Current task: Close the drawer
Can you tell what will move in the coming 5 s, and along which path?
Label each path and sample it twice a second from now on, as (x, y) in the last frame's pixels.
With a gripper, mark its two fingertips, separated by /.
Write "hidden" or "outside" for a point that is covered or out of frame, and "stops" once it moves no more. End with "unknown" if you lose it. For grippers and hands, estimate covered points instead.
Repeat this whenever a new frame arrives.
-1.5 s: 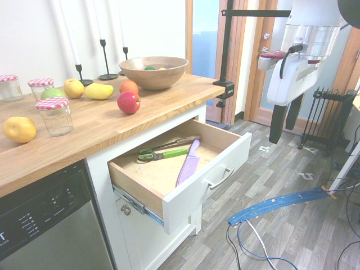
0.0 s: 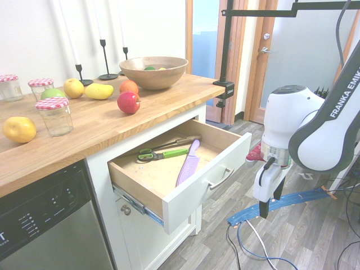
white wooden drawer: (180, 168) (180, 168) (180, 168) (180, 168) (175, 165) (169, 161) (163, 157) (158, 154) (156, 151) stops
robot gripper: (263, 218)/(277, 199) (262, 213)/(272, 201) (261, 208)/(267, 203) (244, 197)/(248, 195) (223, 185)/(226, 183) (207, 177)/(209, 175) (191, 169)/(194, 168) (179, 164)/(182, 163) (173, 157)/(175, 156) (198, 156)/(201, 154) (223, 154)/(226, 152)

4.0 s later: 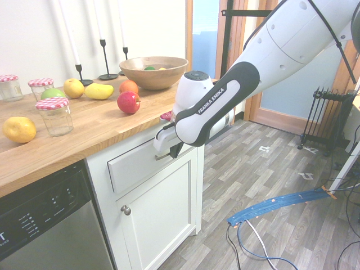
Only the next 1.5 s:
robot gripper: (173, 157)/(175, 156) (198, 156)/(201, 154) (223, 154)/(226, 152) (247, 152)/(251, 151)

